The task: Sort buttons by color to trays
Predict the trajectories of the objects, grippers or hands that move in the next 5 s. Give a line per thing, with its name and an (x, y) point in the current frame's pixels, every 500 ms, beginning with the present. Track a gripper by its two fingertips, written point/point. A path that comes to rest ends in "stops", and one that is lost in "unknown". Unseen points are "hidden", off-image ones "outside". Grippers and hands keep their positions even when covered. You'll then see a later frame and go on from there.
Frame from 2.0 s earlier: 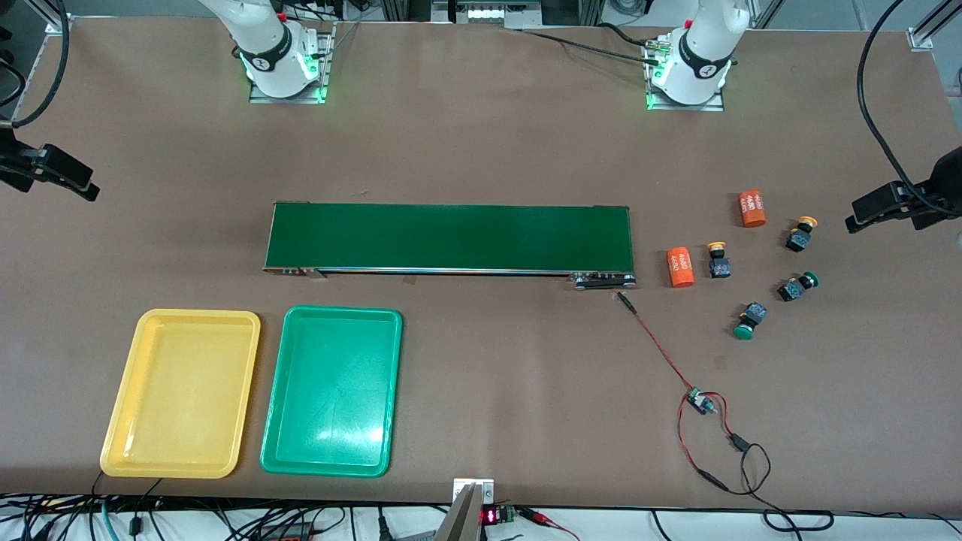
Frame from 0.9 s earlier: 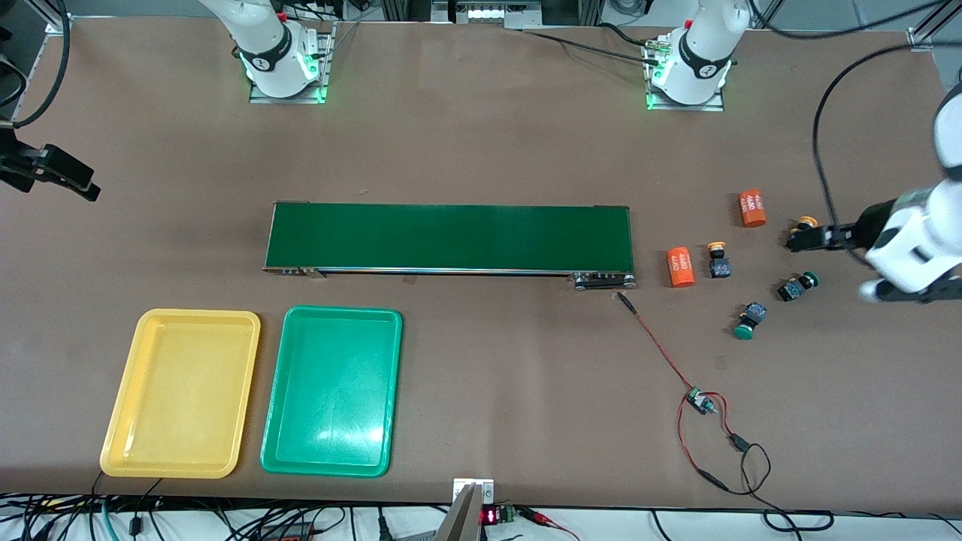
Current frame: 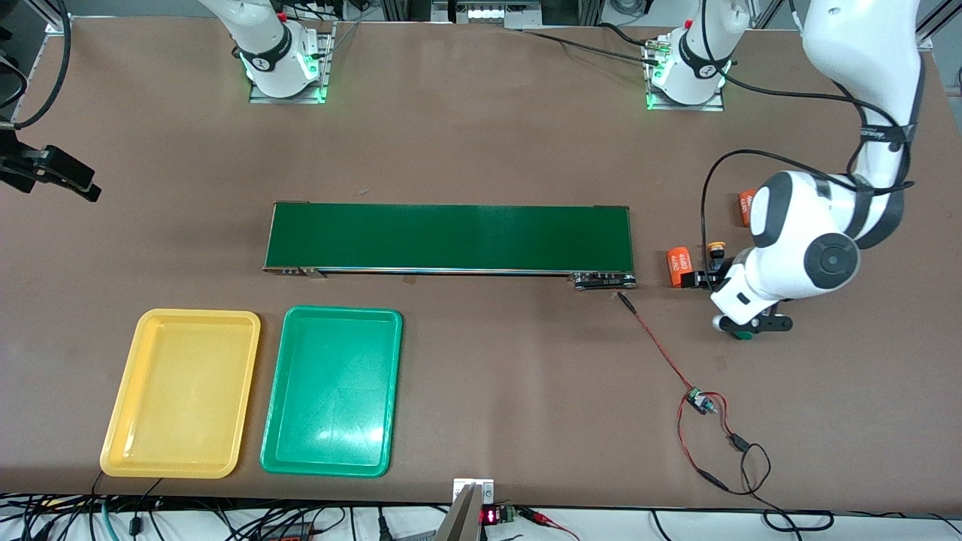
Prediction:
orange cylinder: (679, 266) (679, 266) (679, 266) (679, 266) (680, 266) (690, 267) (691, 264) hidden (643, 245) (624, 237) (609, 231)
robot's left gripper: (687, 283)/(729, 283) (663, 275)/(702, 277) (667, 270)/(705, 273) (666, 270)/(703, 273) (670, 271)/(691, 273) (680, 272)/(702, 273) (679, 269)/(700, 278) (653, 245)/(665, 263) (639, 229)/(643, 251) (617, 226)/(618, 247) (601, 221)/(602, 242)

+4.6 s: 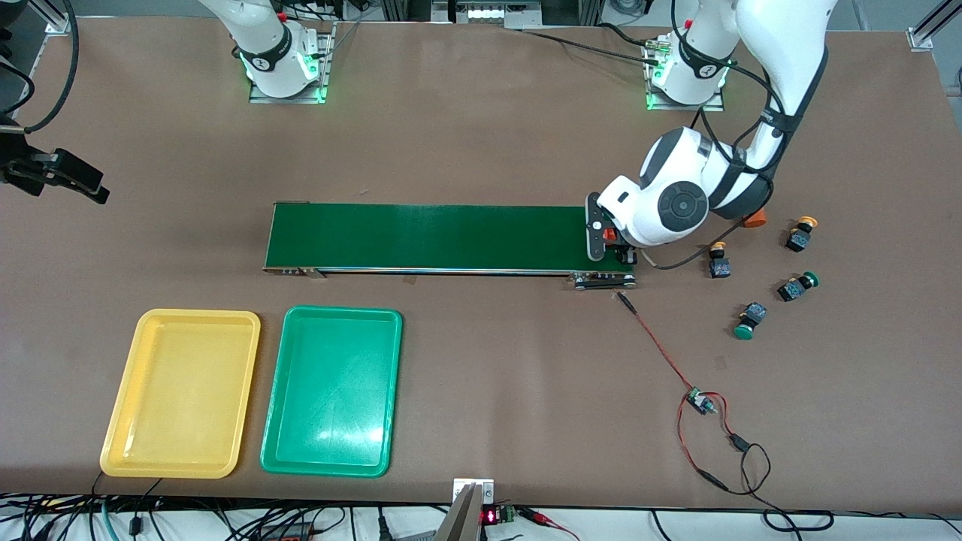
orange cylinder: (616, 234) (606, 230) (596, 225) (584, 225) (574, 230) (565, 234) (556, 233) (545, 233) (536, 233) (526, 233) (516, 233)
robot's left gripper: (613, 224)/(614, 246) (598, 221)/(599, 242) (590, 209)/(591, 241) (655, 225)/(667, 269) (712, 268)/(730, 310) (751, 284)/(775, 325) (755, 287)/(789, 312) (746, 295)/(780, 316) (744, 300)/(778, 320) (741, 300)/(772, 318) (745, 306)/(762, 316)

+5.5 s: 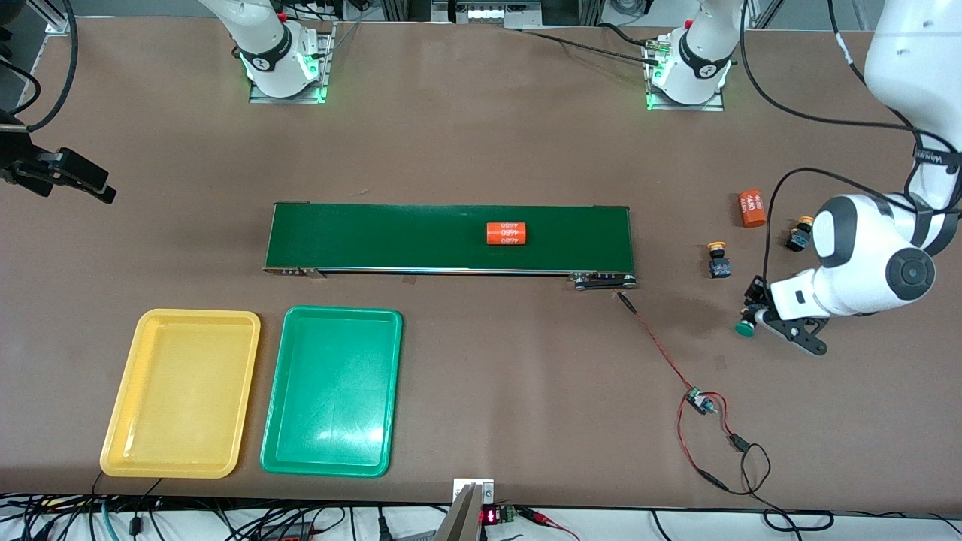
orange cylinder: (507, 233) (496, 233) (487, 233) (480, 233) (471, 233) (462, 233) (453, 233) (445, 232) (436, 231) (428, 231) (419, 231)
green push button: (750, 317) (698, 280) (632, 245) (614, 240) (608, 241) (602, 241) (595, 242) (587, 242) (578, 242) (570, 242) (562, 242)
robot's left gripper: (748, 302)/(764, 312) (696, 263)/(715, 270) (625, 231)/(644, 235) (609, 224)/(627, 227) (602, 228)/(619, 228) (594, 230)/(619, 230) (607, 238)/(649, 239) (700, 234)/(740, 241) (738, 225)/(779, 229) (741, 218)/(779, 218) (742, 210)/(778, 209)
robot's right gripper: (52, 192)/(110, 198) (52, 192)/(110, 198) (52, 192)/(110, 198) (56, 192)/(115, 198) (57, 192)/(115, 198) (57, 192)/(115, 198) (57, 192)/(116, 198) (58, 192)/(116, 198) (61, 193)/(119, 198) (75, 191)/(131, 194) (81, 190)/(137, 193)

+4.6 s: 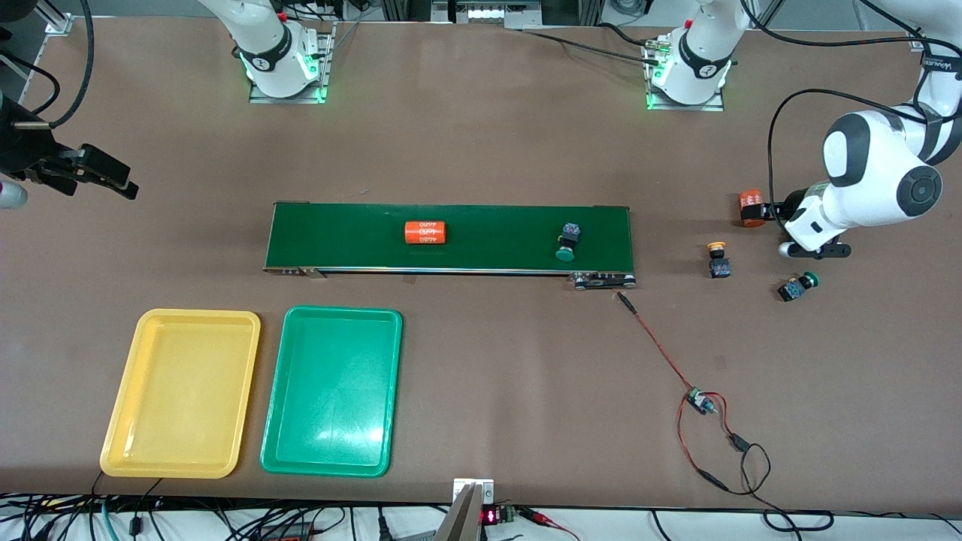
orange cylinder: (425, 231) (416, 231) (408, 231) (400, 231) (392, 231) (382, 231) (373, 231) (364, 231) (355, 231) (346, 231) (336, 230)
green push button: (568, 242) (559, 242) (551, 242) (542, 242) (534, 242) (525, 241) (516, 240) (507, 240) (498, 240) (489, 240) (479, 240)
orange cylinder: (752, 207) (752, 207) (748, 207) (746, 208) (751, 211) (724, 230) (677, 243) (631, 247) (604, 249) (600, 247) (591, 243)
robot's left gripper: (744, 215)/(781, 216) (741, 209)/(777, 208) (735, 209)/(769, 209) (735, 211)/(755, 212) (745, 213)/(763, 214) (722, 227)/(742, 235) (663, 229)/(679, 244) (616, 233)/(626, 252) (602, 239)/(608, 259) (597, 234)/(603, 254) (591, 227)/(597, 254)
robot's right gripper: (77, 190)/(133, 194) (82, 190)/(138, 193) (91, 186)/(146, 190) (87, 186)/(140, 191) (91, 193)/(143, 198) (102, 194)/(154, 198) (112, 194)/(165, 196) (150, 202)/(200, 202) (171, 174)/(217, 174) (238, 168)/(283, 173) (279, 184)/(322, 189)

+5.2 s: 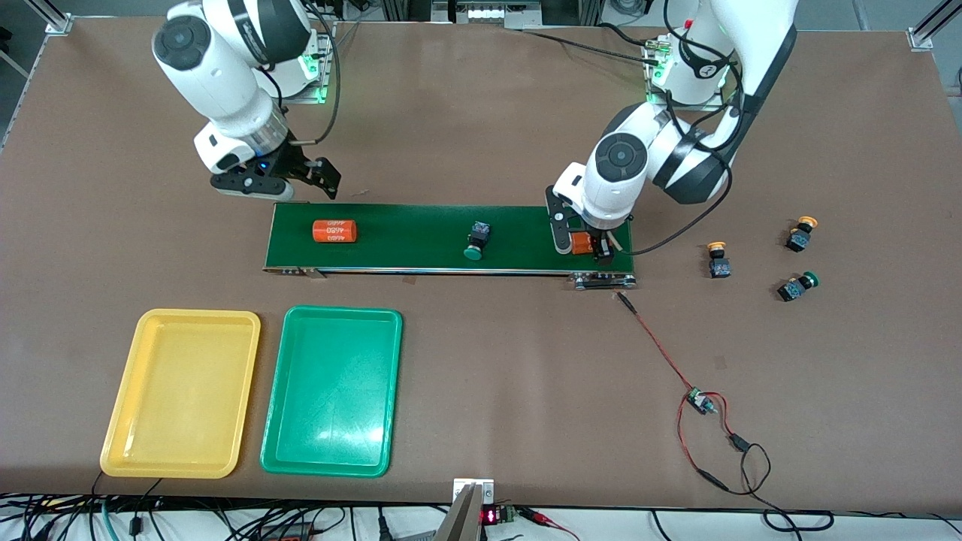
orange cylinder: (334, 230) (323, 230) (314, 230) (304, 230) (295, 230) (286, 230) (277, 230) (269, 230) (234, 239) (224, 242) (224, 242)
green push button: (476, 240) (466, 240) (456, 240) (445, 240) (436, 240) (428, 240) (420, 240) (413, 239) (404, 239) (394, 240) (385, 244)
orange cylinder: (588, 242) (580, 239) (570, 239) (560, 239) (550, 239) (542, 239) (534, 239) (526, 239) (517, 239) (508, 239) (499, 238)
yellow push button: (719, 260) hidden (719, 260) (719, 260) (719, 260) (718, 260) (718, 260) (717, 260) (709, 257) (669, 246) hidden
robot's left gripper: (588, 223)/(596, 256) (683, 243)/(710, 281) (754, 259)/(790, 289) (738, 262)/(777, 272) (725, 267)/(763, 274) (710, 265)/(747, 272) (702, 262)/(737, 269) (706, 262)/(724, 266) (708, 261)/(724, 266) (650, 246)/(666, 252) (603, 231)/(620, 237)
robot's right gripper: (289, 191)/(331, 196) (312, 196)/(354, 198) (336, 202)/(379, 203) (364, 209)/(406, 213) (372, 215)/(413, 219) (372, 219)/(414, 222) (378, 226)/(419, 229) (382, 237)/(422, 240) (382, 238)/(422, 241) (378, 243)/(410, 247) (384, 248)/(398, 250)

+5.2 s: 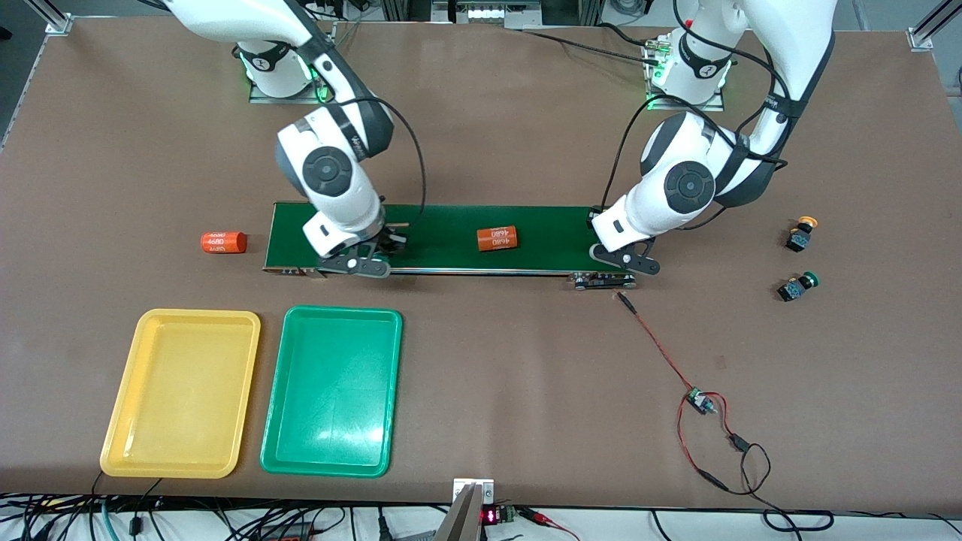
green push button: (382, 245) (293, 289) (300, 328) (302, 348) (320, 355) stops
orange cylinder: (496, 237) (489, 237) (480, 237) (471, 237) (462, 237) (453, 237) (445, 237) (436, 237) (426, 237) (417, 237) (412, 236)
yellow push button: hidden (598, 239) (595, 240) (590, 242) (581, 242) (572, 242) (563, 242) (556, 242) (546, 242) (537, 242) (531, 242)
robot's left gripper: (597, 231)/(614, 236) (593, 239)/(610, 244) (589, 242)/(613, 250) (634, 260)/(675, 268) (723, 256)/(761, 254) (768, 255)/(808, 273) (801, 273)/(828, 302) (790, 280)/(813, 313) (783, 275)/(803, 308) (787, 283)/(798, 302) (779, 275)/(790, 290)
robot's right gripper: (375, 251)/(389, 253) (283, 294)/(300, 293) (291, 335)/(306, 333) (293, 361)/(307, 357) (302, 365)/(332, 357) (286, 354)/(328, 345) (260, 318)/(306, 313) (208, 266)/(261, 262) (161, 228)/(217, 227) (129, 205)/(187, 207) (127, 202)/(184, 206)

